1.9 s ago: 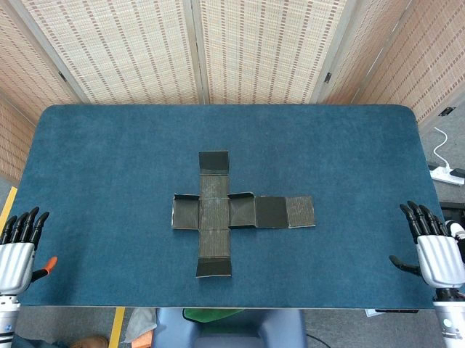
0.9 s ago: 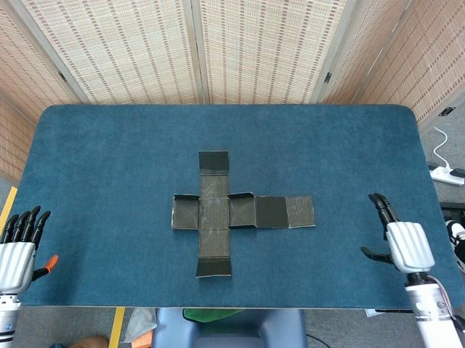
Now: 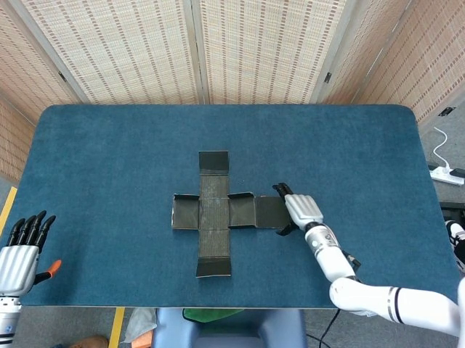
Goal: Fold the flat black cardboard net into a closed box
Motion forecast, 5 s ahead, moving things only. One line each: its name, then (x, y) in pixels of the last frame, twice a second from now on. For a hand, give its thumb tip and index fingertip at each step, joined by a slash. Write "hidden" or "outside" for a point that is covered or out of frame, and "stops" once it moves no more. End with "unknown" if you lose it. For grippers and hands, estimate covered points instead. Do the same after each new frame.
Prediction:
black cardboard box net: (232, 212) (232, 212) (232, 212) (230, 212) (223, 216) (219, 219) (217, 220) (219, 222) (220, 224) (216, 222) (214, 220)
left robot hand: (60, 262)/(54, 217) (59, 265)/(54, 221) (58, 266)/(53, 222) (62, 262)/(57, 219) (90, 234)/(91, 201) (127, 221)/(136, 184) (151, 223)/(165, 184) (168, 229)/(182, 186) (181, 236)/(193, 190) (189, 245)/(200, 199) (195, 251)/(203, 207)
right robot hand: (278, 233)/(273, 186) (267, 233)/(262, 191) (266, 230)/(261, 191) (263, 229)/(257, 192) (255, 231)/(248, 194) (251, 233)/(243, 196) (251, 233)/(242, 197) (249, 231)/(239, 195) (238, 225)/(225, 195) (226, 223)/(211, 199) (218, 224)/(203, 203)

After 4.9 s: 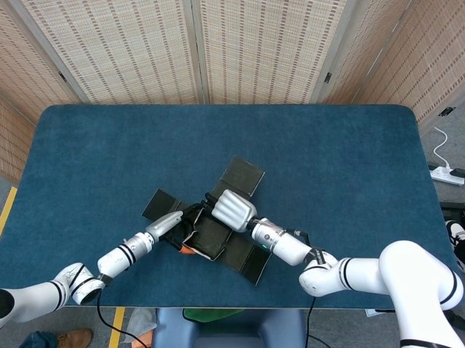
black cardboard box net: (214, 220) (214, 220) (212, 218) (204, 208) (186, 190) (183, 188) (175, 193) (173, 194) (179, 196) (185, 201) (188, 208)
left robot hand: (195, 252)/(203, 206) (200, 251)/(201, 211) (197, 248)/(195, 210) (187, 239)/(178, 206) (170, 221)/(160, 199) (170, 222)/(160, 200) (174, 231)/(164, 203) (177, 236)/(165, 203) (179, 240)/(170, 205) (182, 243)/(176, 208) (186, 246)/(182, 212)
right robot hand: (218, 223)/(203, 202) (215, 226)/(199, 208) (215, 224)/(202, 203) (251, 214)/(228, 184) (273, 223)/(262, 176) (246, 218)/(229, 164) (214, 209)/(194, 165) (209, 213)/(183, 174) (204, 224)/(178, 193) (199, 233)/(175, 213) (201, 236)/(182, 219)

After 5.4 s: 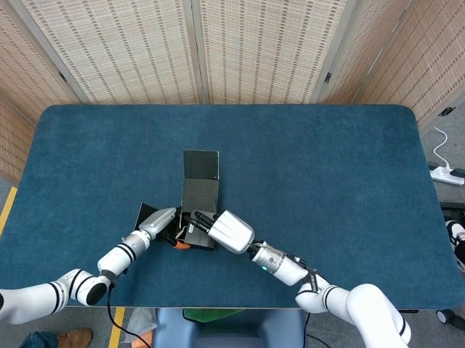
black cardboard box net: (190, 206) (193, 206) (195, 208) (197, 208) (198, 208) (199, 207) (200, 207) (200, 207) (202, 206) stops
left robot hand: (190, 246)/(185, 211) (191, 246)/(187, 209) (192, 248)/(189, 209) (193, 249)/(191, 209) (194, 249)/(192, 208) (195, 249)/(193, 208) (195, 249)/(193, 208) (195, 249)/(194, 208) stops
right robot hand: (202, 236)/(184, 217) (201, 236)/(184, 218) (203, 237)/(188, 220) (205, 238)/(190, 223) (206, 240)/(191, 225) (208, 241)/(193, 226) (210, 242)/(198, 228) (212, 242)/(202, 230) (212, 243)/(203, 231) stops

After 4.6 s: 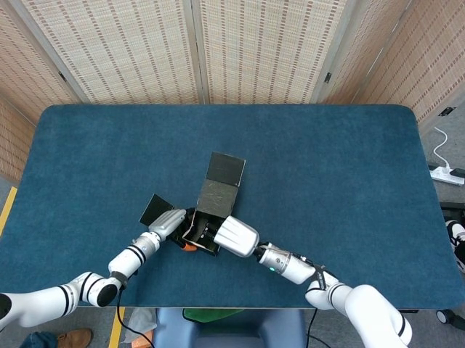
black cardboard box net: (204, 205) (204, 205) (204, 205) (205, 205) (207, 205) (207, 205) (208, 206) (206, 204) (200, 198) (196, 195) (197, 177)
left robot hand: (196, 249)/(197, 210) (198, 248)/(197, 210) (198, 249)/(198, 210) (198, 248)/(198, 207) (198, 248)/(199, 203) (190, 248)/(193, 199) (180, 249)/(183, 197) (179, 249)/(181, 196) (179, 249)/(180, 196) (176, 247)/(175, 194) (175, 254)/(173, 229)
right robot hand: (213, 244)/(204, 233) (214, 244)/(206, 234) (215, 244)/(208, 236) (219, 243)/(205, 230) (224, 239)/(203, 222) (239, 244)/(224, 213) (248, 259)/(250, 211) (223, 254)/(234, 209) (215, 244)/(228, 200) (211, 238)/(224, 198) (204, 219)/(225, 185)

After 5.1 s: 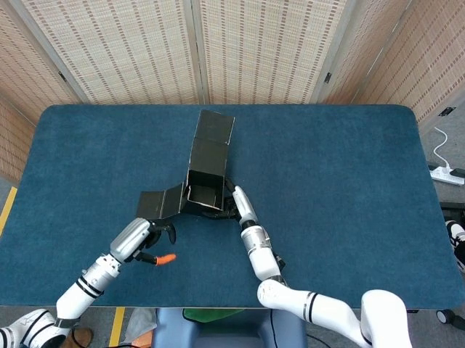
black cardboard box net: (198, 172) (196, 171) (210, 186) (211, 194) (212, 196) (211, 200) stops
left robot hand: (175, 257)/(174, 241) (186, 278)/(196, 257) (171, 235)/(174, 207) (181, 234)/(191, 216) (190, 233)/(201, 220) (198, 236)/(209, 223) (198, 241)/(211, 230) (197, 240)/(212, 229) (195, 242)/(209, 232) (196, 245)/(208, 235) (198, 246)/(208, 237)
right robot hand: (203, 214)/(225, 181) (208, 215)/(231, 179) (219, 234)/(238, 195) (217, 245)/(232, 204) (219, 244)/(232, 203) (221, 245)/(230, 206) (222, 246)/(231, 206) (223, 246)/(230, 206) (223, 247)/(231, 207) (224, 250)/(231, 209) (222, 251)/(230, 210)

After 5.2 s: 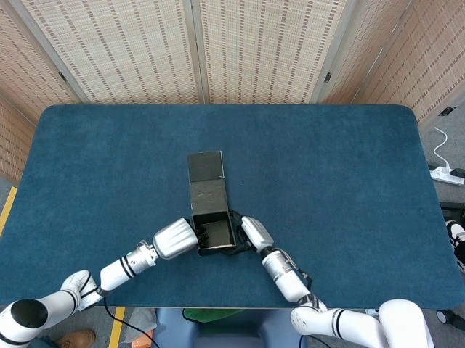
black cardboard box net: (211, 204) (212, 202) (214, 195) (213, 196) (214, 199) (214, 198) (212, 196) (212, 196) (212, 195) (212, 192) (204, 186)
left robot hand: (198, 245)/(207, 236) (196, 244)/(207, 235) (190, 239)/(208, 222) (183, 238)/(197, 208) (178, 241)/(187, 200) (183, 245)/(187, 201) (195, 247)/(194, 204) (197, 250)/(194, 208) (204, 246)/(195, 207) (203, 241)/(195, 204) (193, 241)/(185, 200)
right robot hand: (221, 252)/(230, 211) (223, 251)/(231, 210) (223, 243)/(234, 203) (224, 246)/(233, 204) (233, 249)/(239, 201) (253, 233)/(262, 178) (257, 225)/(269, 169) (259, 226)/(270, 172) (261, 226)/(271, 174) (263, 217)/(272, 175) (256, 202)/(263, 175)

